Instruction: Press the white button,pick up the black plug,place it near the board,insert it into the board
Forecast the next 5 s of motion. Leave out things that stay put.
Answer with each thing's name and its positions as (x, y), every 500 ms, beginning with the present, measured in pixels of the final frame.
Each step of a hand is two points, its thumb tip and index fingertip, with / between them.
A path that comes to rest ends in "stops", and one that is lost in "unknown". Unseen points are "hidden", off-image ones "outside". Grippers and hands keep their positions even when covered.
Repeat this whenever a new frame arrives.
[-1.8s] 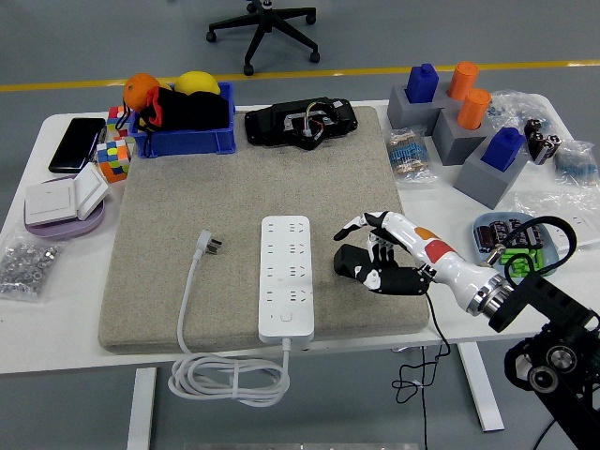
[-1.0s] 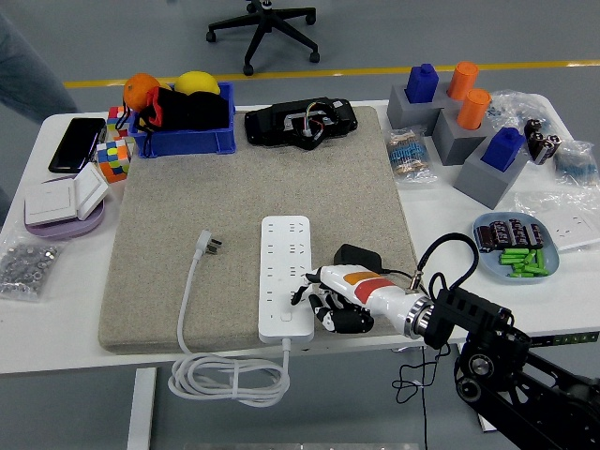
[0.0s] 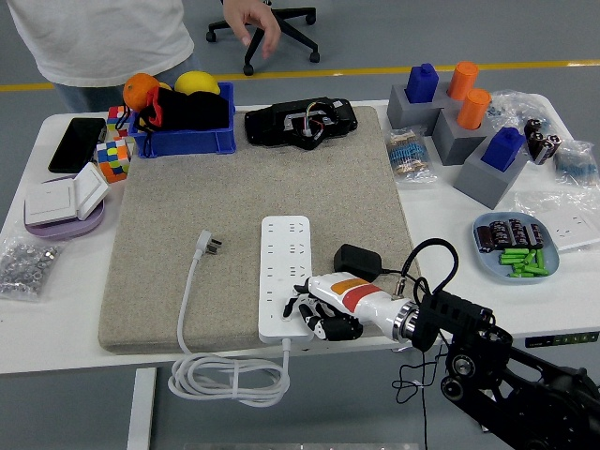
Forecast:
black power adapter plug: (357, 262) (357, 262) (357, 262) (357, 262) (357, 262) (357, 262) (357, 262) (358, 264) (357, 267) (339, 258) (308, 273)
white and black robot hand: (302, 307)/(285, 316) (304, 307)/(287, 318) (304, 308)/(286, 319) (299, 278)/(279, 287) (308, 265)/(291, 252) (320, 277)/(313, 228) (334, 284)/(330, 231) (348, 283)/(340, 242) (349, 282)/(341, 248) (331, 272)/(321, 242) (301, 290)/(289, 257)
human hand with wristwatch on the right: (247, 44)/(265, 57) (251, 213)/(314, 221) (259, 230)/(310, 234) (258, 228)/(312, 234) (255, 227)/(313, 228) stops
human hand on the left: outside (58, 52)/(53, 59) (85, 42)/(80, 48) (94, 41)/(88, 46) (99, 44)/(94, 49) (96, 47)/(90, 52) stops

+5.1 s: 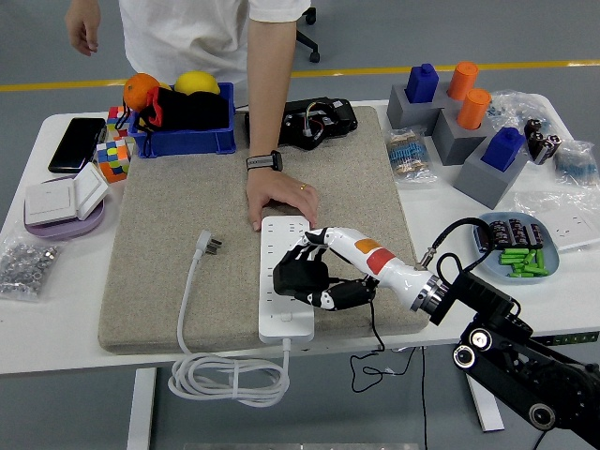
black power adapter plug: (301, 278) (303, 284) (304, 287) (307, 286) (307, 287) (307, 288) (308, 289) (308, 291) (307, 292) (307, 290) (306, 285)
white and black robot hand: (295, 295)/(282, 262) (296, 301)/(284, 269) (297, 303)/(285, 271) (301, 302)/(287, 269) (300, 303)/(288, 271) (300, 304)/(289, 273) (301, 305)/(291, 274) (303, 308)/(289, 275) (302, 308)/(280, 265) (294, 316)/(276, 257) (312, 272)/(306, 203)

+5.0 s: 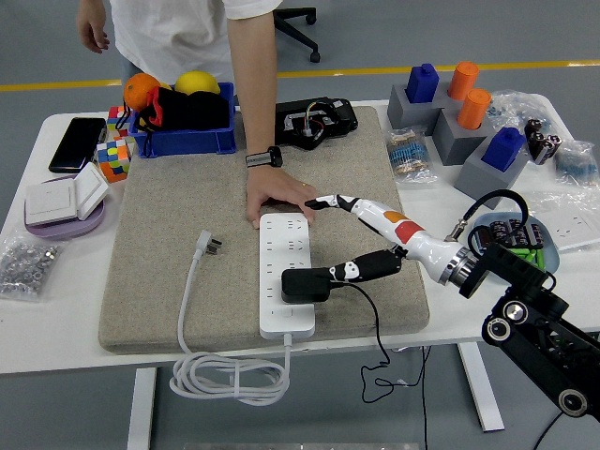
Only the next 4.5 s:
white and black robot hand: (312, 272)/(306, 203) (412, 226)/(421, 168) (489, 198)/(512, 154) (530, 195)/(556, 156) (545, 206)/(574, 169) (541, 216)/(571, 180) (538, 224)/(567, 188) (536, 230)/(565, 197) (530, 234)/(556, 201) (521, 233)/(544, 200)
human hand with wristwatch on the right: (256, 228)/(311, 225) (247, 24)/(256, 26) outside outside outside outside outside outside outside outside

